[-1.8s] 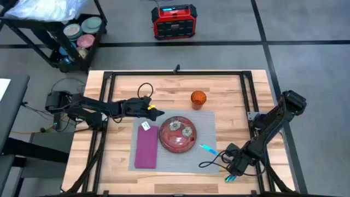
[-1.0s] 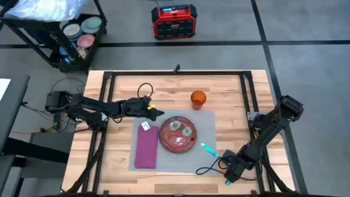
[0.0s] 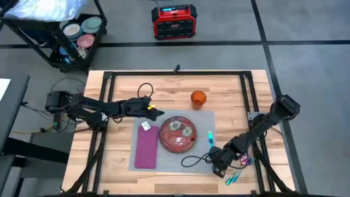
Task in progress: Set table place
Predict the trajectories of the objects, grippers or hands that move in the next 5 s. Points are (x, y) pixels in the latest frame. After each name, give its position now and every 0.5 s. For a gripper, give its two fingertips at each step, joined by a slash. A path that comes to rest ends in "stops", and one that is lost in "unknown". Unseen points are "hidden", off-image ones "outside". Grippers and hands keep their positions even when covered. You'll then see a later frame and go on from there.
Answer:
right gripper: (211, 155)/(213, 155) (211, 154)/(213, 154) (210, 152)/(213, 152) (209, 151)/(212, 151) (208, 149)/(211, 149) stops

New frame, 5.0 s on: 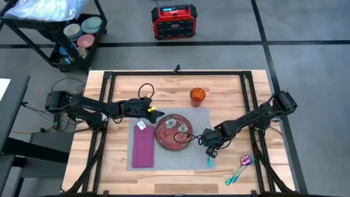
right gripper: (207, 148)/(210, 148) (207, 148)/(210, 148) (207, 148)/(210, 148) (207, 148)/(210, 148) (207, 148)/(211, 148) (207, 154)/(212, 153) (208, 157)/(212, 156) (208, 156)/(212, 155) (208, 155)/(211, 154) (207, 156)/(210, 156) (206, 157)/(209, 157)

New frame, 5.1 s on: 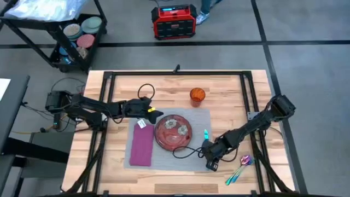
left gripper: (164, 114)/(164, 113) (164, 115)/(164, 114) (151, 119)/(151, 117) (142, 122)/(143, 121) stops
right gripper: (206, 157)/(209, 157) (206, 157)/(209, 157) (206, 156)/(209, 156) (206, 156)/(209, 156) (207, 156)/(209, 156) (206, 154)/(209, 154) (206, 152)/(209, 152) (206, 151)/(209, 151) (206, 149)/(209, 149) (206, 148)/(209, 148) (204, 147)/(207, 147)

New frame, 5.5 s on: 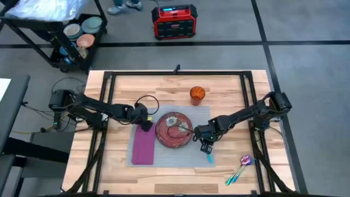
right gripper: (202, 146)/(205, 146) (204, 150)/(207, 150) (206, 153)/(209, 152) (204, 149)/(207, 148) (205, 152)/(209, 151) (207, 156)/(210, 155) (207, 157)/(211, 156) (208, 159)/(211, 158) (207, 158)/(210, 157) stops

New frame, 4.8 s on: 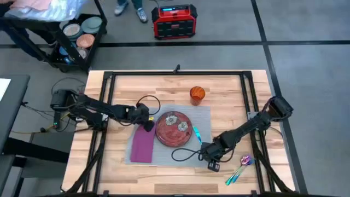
iridescent knife: (202, 144) (204, 146) (206, 147) (209, 149) stops
right gripper: (206, 156)/(209, 155) (205, 155)/(208, 155) (205, 155)/(208, 154) (207, 155)/(210, 155) (207, 143)/(213, 143) (206, 142)/(213, 142) (206, 142)/(213, 142) (206, 142)/(213, 142) stops

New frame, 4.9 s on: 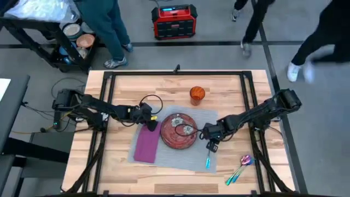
iridescent knife: (209, 149) (206, 146) (204, 143) stops
right gripper: (208, 141)/(212, 141) (205, 138)/(208, 138) (202, 135)/(205, 135) (201, 135)/(205, 135) (202, 143)/(208, 142) (204, 149)/(209, 148) (204, 152)/(209, 150) (204, 153)/(209, 152) stops

